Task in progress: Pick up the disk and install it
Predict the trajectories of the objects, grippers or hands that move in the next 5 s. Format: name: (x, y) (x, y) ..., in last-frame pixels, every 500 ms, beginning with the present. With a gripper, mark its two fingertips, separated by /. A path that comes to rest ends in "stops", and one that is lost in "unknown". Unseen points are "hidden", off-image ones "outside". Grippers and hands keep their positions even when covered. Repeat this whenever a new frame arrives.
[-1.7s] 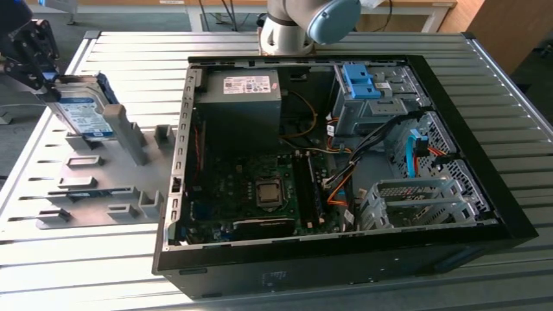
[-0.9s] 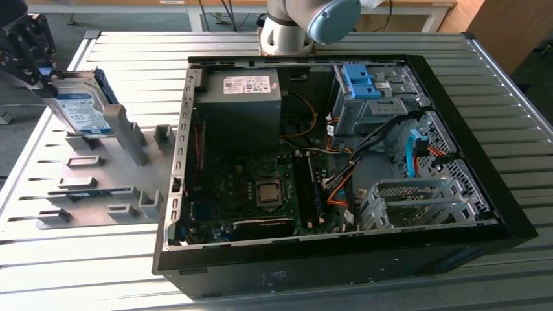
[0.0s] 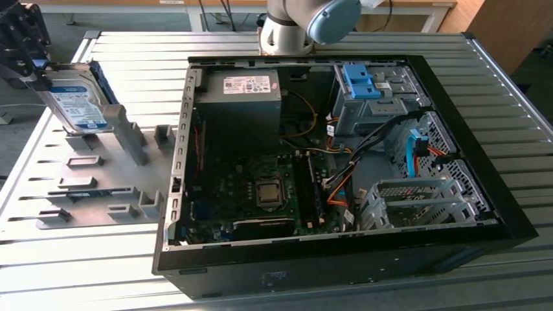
hard disk in blue caddy: (79, 99) (78, 96) (76, 94) (74, 92) (74, 92) (72, 90) (71, 88) (69, 85) (65, 80) (61, 73) (56, 66)
gripper: (52, 81)/(45, 92) (49, 77)/(42, 88) (46, 73)/(39, 84) (46, 72)/(39, 83) (46, 72)/(39, 83) (44, 70)/(37, 81) (42, 67)/(34, 78) (40, 65)/(32, 76) (37, 60)/(29, 71) (32, 54)/(24, 65) (26, 46)/(17, 57)

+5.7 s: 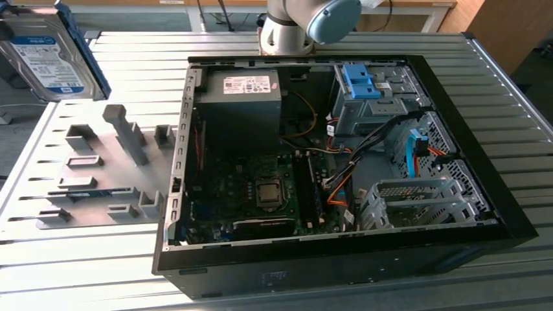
hard disk in blue caddy: (49, 56) (44, 48) (39, 41) (35, 33) (30, 25) (27, 19) (26, 18) (28, 19) (31, 20) (32, 23) (34, 26)
gripper: (16, 32)/(6, 43) (9, 23)/outside (2, 13)/outside outside outside outside outside outside outside outside outside

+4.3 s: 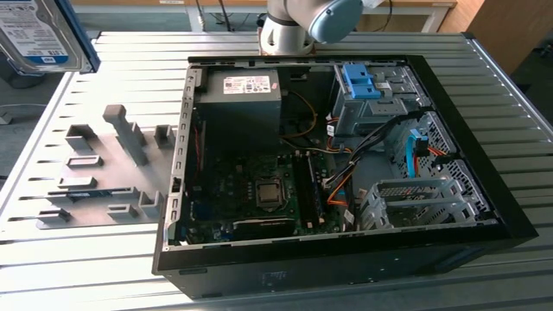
hard disk in blue caddy: (31, 22) (33, 25) (38, 26) (44, 26) (49, 26) (54, 26) (57, 26) (61, 26) (65, 26) (69, 26) (72, 26)
gripper: outside outside outside outside outside outside/(1, 2) outside/(5, 2) outside/(10, 2) outside/(15, 2) outside/(19, 2) outside/(22, 2)

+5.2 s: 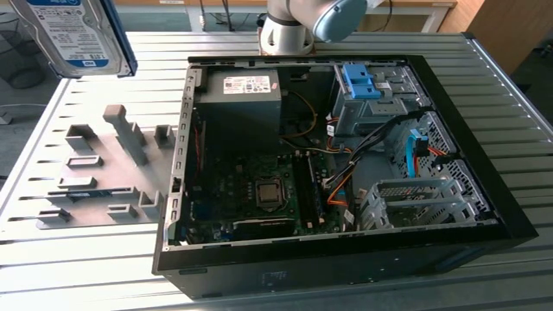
hard disk in blue caddy: (73, 26) (82, 26) (91, 25) (101, 25) (108, 25) (115, 26) (121, 27) (128, 27) (134, 28) (140, 29) (143, 32)
gripper: outside/(23, 2) outside/(30, 2) outside/(44, 2) outside/(57, 2) outside/(65, 2) outside/(69, 2) outside/(72, 4) outside/(81, 4) outside/(93, 4) outside/(101, 5) outside/(102, 8)

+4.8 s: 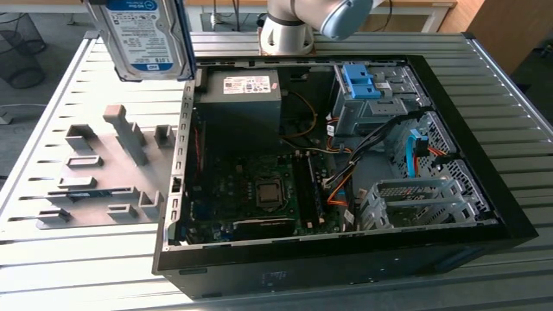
hard disk in blue caddy: (143, 30) (143, 35) (148, 37) (154, 38) (160, 38) (166, 38) (172, 38) (179, 38) (186, 38) (193, 38) (199, 38)
gripper: outside/(102, 6) outside/(102, 11) (110, 2)/(104, 14) (119, 3)/(112, 14) (126, 3)/(120, 14) (133, 3)/(128, 14) (139, 3)/(134, 14) (147, 3)/(142, 14) (155, 3)/(151, 14) (162, 3)/(158, 14) (169, 3)/(165, 14)

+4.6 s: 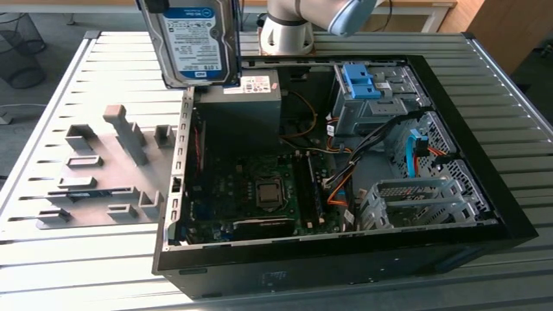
hard disk in blue caddy: (194, 38) (200, 38) (205, 38) (210, 38) (213, 38) (214, 38) (217, 38) (220, 38) (223, 38) (226, 38) (228, 38)
gripper: (163, 3)/(159, 14) (170, 3)/(167, 14) (178, 3)/(175, 14) (183, 3)/(180, 14) (184, 3)/(181, 14) (184, 3)/(182, 14) (186, 3)/(183, 14) (189, 3)/(186, 14) (189, 3)/(187, 14) (192, 3)/(189, 14) (198, 3)/(196, 14)

